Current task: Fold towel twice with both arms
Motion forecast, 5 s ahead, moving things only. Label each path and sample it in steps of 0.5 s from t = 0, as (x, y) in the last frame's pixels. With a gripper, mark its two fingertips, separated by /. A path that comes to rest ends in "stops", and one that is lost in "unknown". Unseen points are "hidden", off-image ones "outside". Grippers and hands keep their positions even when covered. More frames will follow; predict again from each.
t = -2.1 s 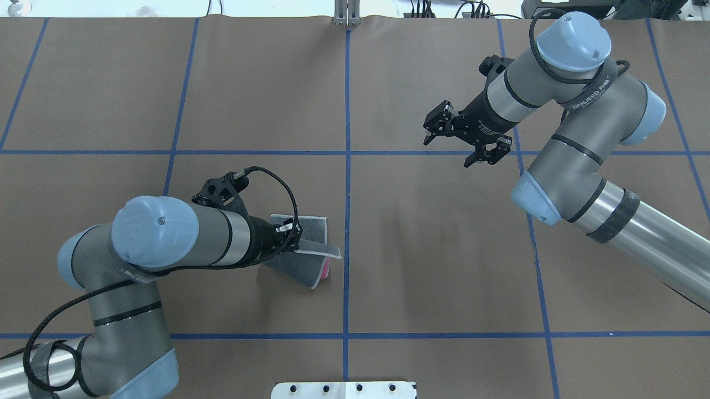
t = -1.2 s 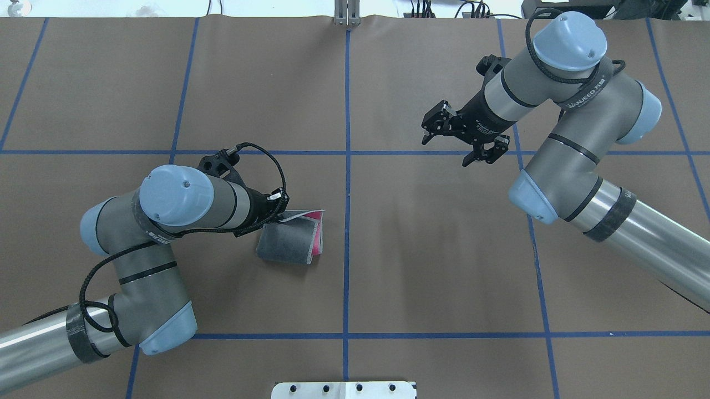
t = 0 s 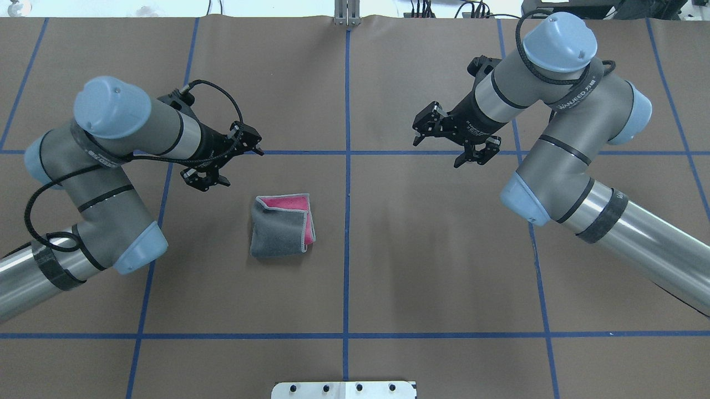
grey and pink towel: (282, 225) (282, 225) (282, 225) (282, 225) (282, 225) (282, 225) (282, 225) (282, 224) (282, 224) (289, 214) (303, 195)
robot's left gripper: (229, 181)/(260, 153) (207, 156)/(239, 129) (203, 152)/(235, 125) (198, 147)/(231, 120) (195, 146)/(227, 119) (192, 146)/(224, 120) (190, 147)/(223, 122) (189, 147)/(222, 122) stops
robot's right gripper: (416, 144)/(453, 164) (377, 163)/(416, 179) (331, 179)/(371, 184) (295, 194)/(333, 193) (283, 200)/(315, 197) (286, 205)/(307, 201) (290, 209)/(308, 206) (293, 210)/(305, 208) (300, 206)/(300, 206) (306, 187)/(306, 187) (325, 171)/(325, 171)

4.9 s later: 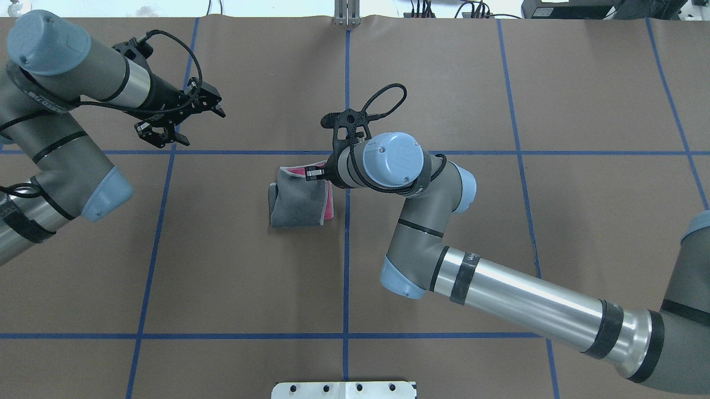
robot's left gripper: (190, 142)/(222, 116) (190, 142)/(223, 116) (177, 129)/(210, 104) (64, 91)/(103, 79) outside outside outside outside outside stops
robot's right gripper: (322, 173)/(322, 173) (328, 163)/(330, 163) (323, 136)/(357, 137) (429, 83)/(468, 82) (586, 78)/(626, 67) (677, 98)/outside outside outside outside outside outside

